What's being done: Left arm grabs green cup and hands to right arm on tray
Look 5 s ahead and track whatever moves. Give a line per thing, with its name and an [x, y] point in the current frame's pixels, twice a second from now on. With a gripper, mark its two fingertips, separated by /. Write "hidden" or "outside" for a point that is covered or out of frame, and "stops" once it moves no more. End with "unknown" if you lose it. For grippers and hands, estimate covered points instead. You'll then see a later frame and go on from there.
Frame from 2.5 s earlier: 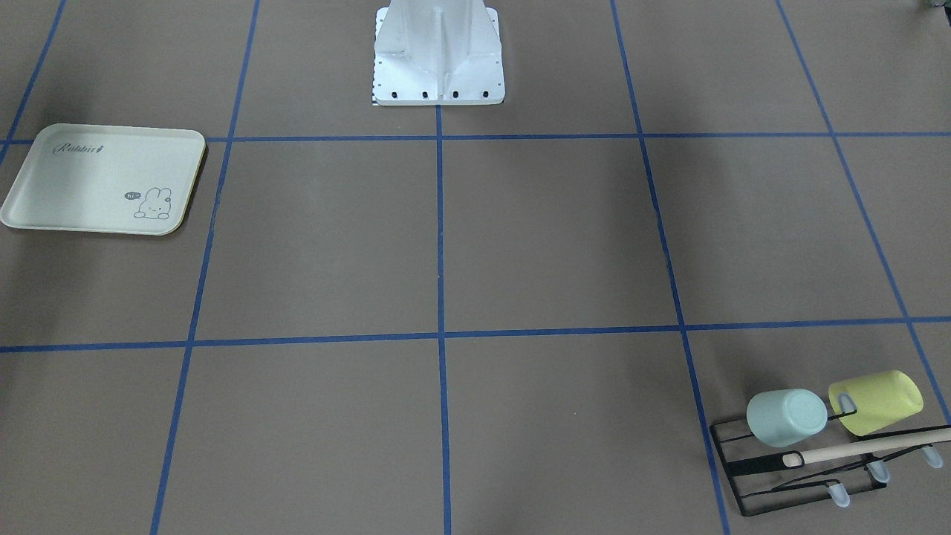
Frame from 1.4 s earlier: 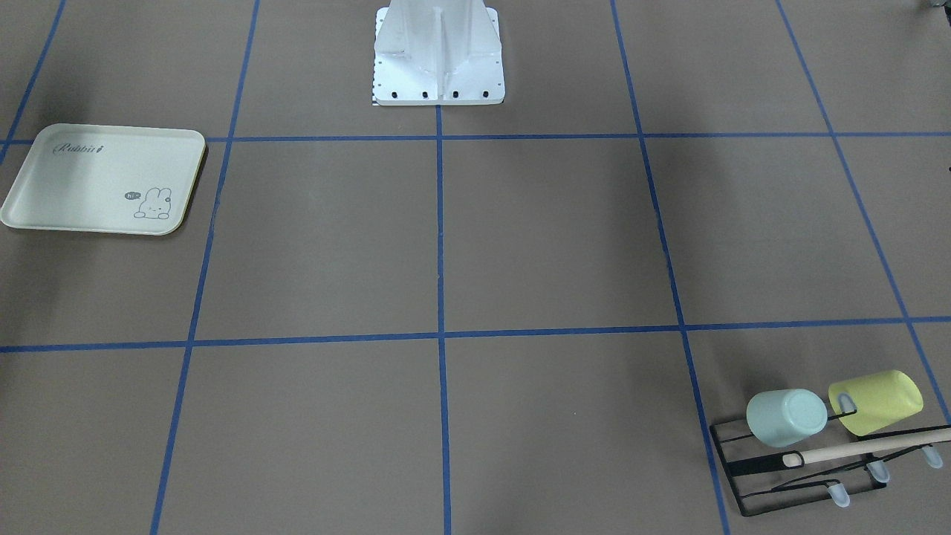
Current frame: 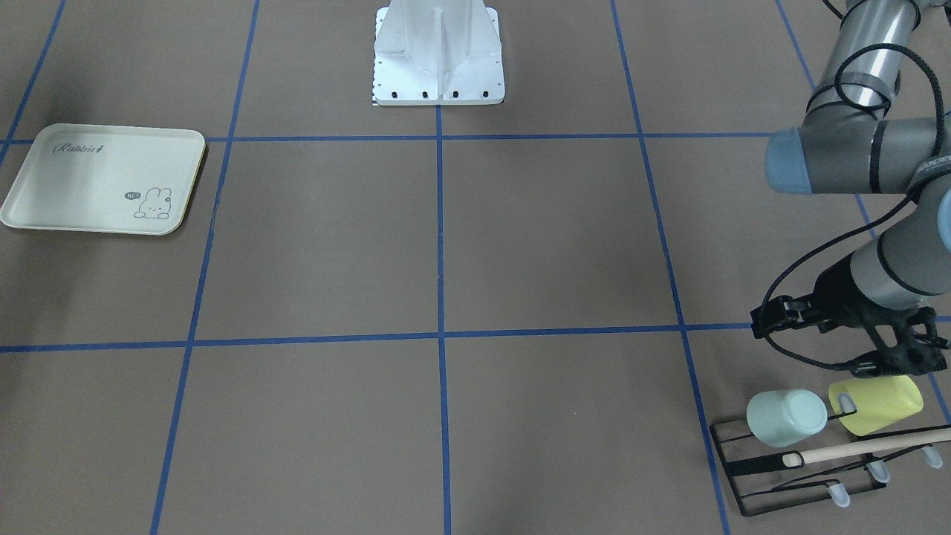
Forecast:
pale green cup: [786, 416] [786, 416] [786, 416] [786, 416] [786, 416] [786, 416] [796, 402] [815, 374] [794, 340] [677, 294] [559, 249]
robot's left gripper: [821, 326]/[760, 330] [810, 358]/[749, 365] [817, 382]/[755, 387] [822, 394]/[760, 399] [821, 402]/[758, 407] [824, 409]/[765, 414] [845, 416]/[798, 420] [888, 398]/[839, 402] [833, 313]/[783, 314] [629, 216]/[584, 218] [531, 208]/[491, 205]
robot's right gripper: outside outside outside outside outside outside outside outside outside [53, 227]/outside [140, 218]/[81, 239]

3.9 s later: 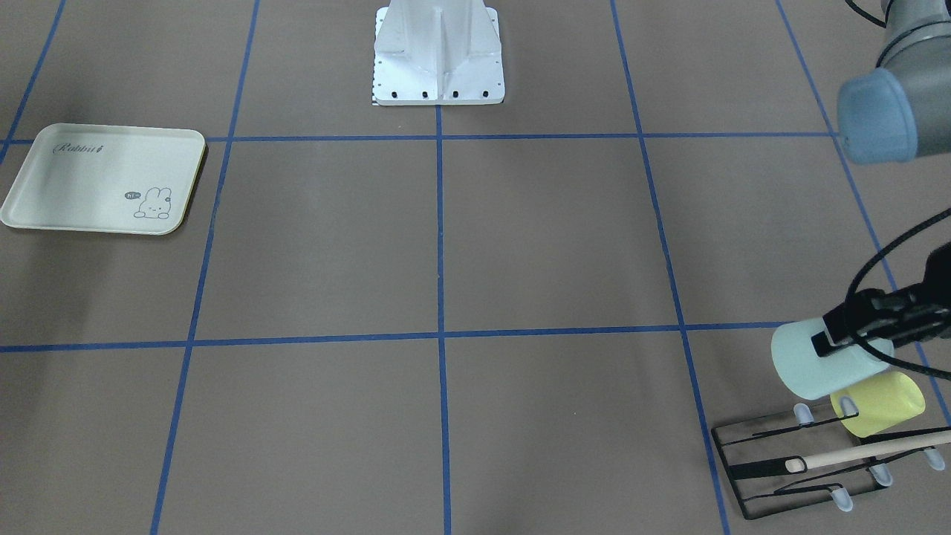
pale green cup: [829, 354] [712, 308] [594, 262] [477, 217] [462, 200] [450, 185] [445, 174] [448, 148] [456, 114] [430, 78] [393, 41]
robot's left gripper: [871, 346]/[819, 348] [685, 239]/[639, 241] [549, 205]/[508, 204] [508, 212]/[471, 205] [487, 193]/[453, 187] [482, 179]/[454, 178] [469, 162]/[455, 177] [483, 124]/[476, 144] [475, 90]/[471, 112] [449, 56]/[446, 79] [413, 30]/[407, 54]
robot's right gripper: outside [30, 220]/outside [112, 228]/[52, 250] [194, 189]/[140, 211] [231, 182]/[199, 208] [263, 167]/[239, 198] [311, 134]/[292, 173] [341, 102]/[328, 150] [343, 76]/[344, 130] [356, 69]/[364, 123] [368, 61]/[377, 114]

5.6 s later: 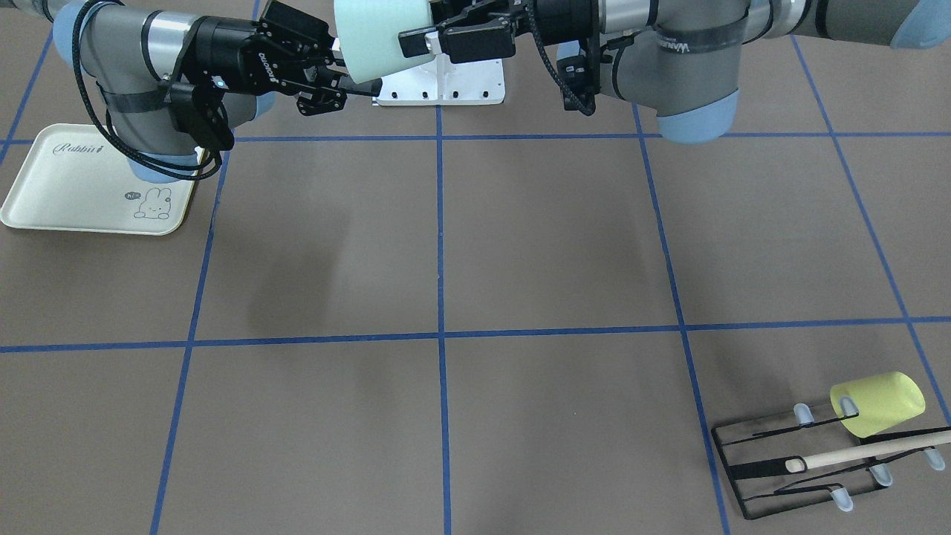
pale green cup: [383, 33] [381, 38] [377, 38] [372, 37] [344, 59] [271, 112] [172, 170] [90, 217] [32, 247] [12, 279] [13, 290]
robot's left gripper: [408, 27]/[401, 50] [406, 29]/[399, 53] [402, 31]/[396, 56] [407, 18]/[399, 53] [434, 20]/[427, 54] [500, 60]/[495, 87] [568, 135]/[551, 151] [656, 191]/[638, 206] [718, 226]/[698, 243] [775, 245]/[752, 262] [838, 263]/[804, 277]
robot's right gripper: [371, 58]/[378, 91] [371, 70]/[374, 80] [370, 68]/[370, 71] [367, 66]/[368, 68] [337, 80]/[338, 82] [263, 146]/[263, 148] [160, 212]/[160, 214] [62, 212]/[61, 213] outside outside outside

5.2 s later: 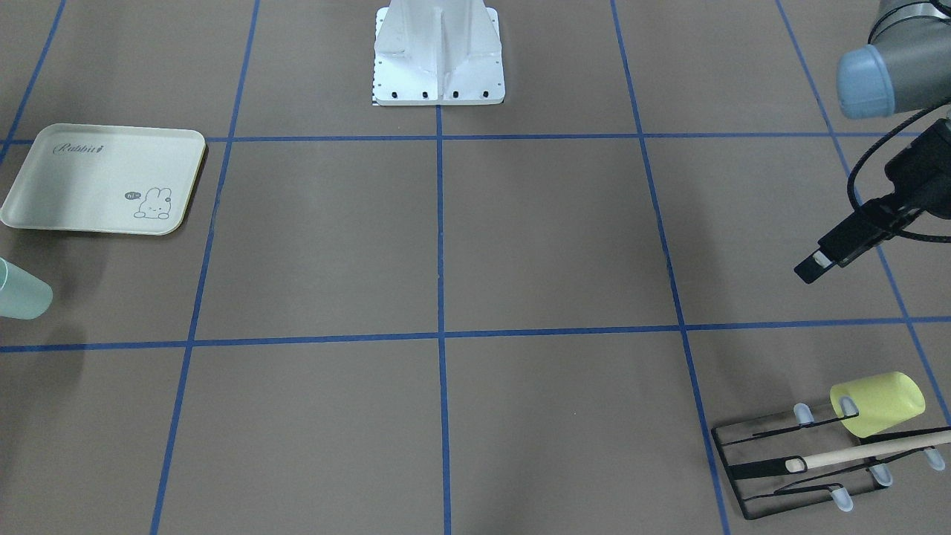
pale green cup: [16, 290] [26, 204] [53, 162] [73, 156] [80, 160] stops
robot's left gripper: [868, 260]/[822, 273] [903, 223]/[841, 232] [902, 209]/[840, 215] [902, 207]/[839, 214] [901, 207]/[838, 214] [900, 207]/[837, 213] [899, 206]/[837, 212] [908, 203]/[842, 204] [934, 198]/[867, 195] outside/[897, 186] outside/[895, 181]
robot's right gripper: outside outside [29, 167]/[27, 167] [53, 167]/[51, 168] [58, 170]/[56, 171] [61, 174]/[57, 175] [71, 169]/[45, 180] [18, 170]/outside outside outside outside

